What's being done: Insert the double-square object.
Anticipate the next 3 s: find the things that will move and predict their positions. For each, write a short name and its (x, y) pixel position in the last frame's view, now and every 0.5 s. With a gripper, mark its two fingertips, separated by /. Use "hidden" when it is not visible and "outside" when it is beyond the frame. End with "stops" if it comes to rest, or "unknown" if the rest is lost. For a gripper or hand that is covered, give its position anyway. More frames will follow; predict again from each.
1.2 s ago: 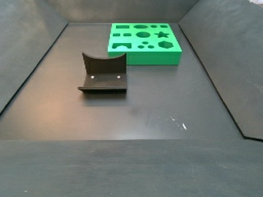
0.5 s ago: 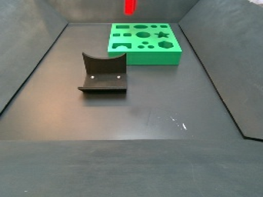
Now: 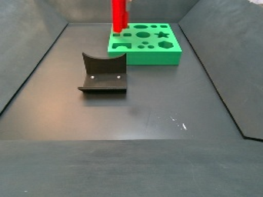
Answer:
red double-square peg: (120, 14) (116, 19) (116, 19) (117, 19) (120, 18) (121, 21) (119, 24)
robot gripper: (129, 11)/(121, 9) (124, 17)/(119, 15) (124, 19)/(120, 16) (123, 19)/(122, 16) (125, 19)/(125, 16) (127, 21)/(127, 19) (125, 24)/(125, 22)

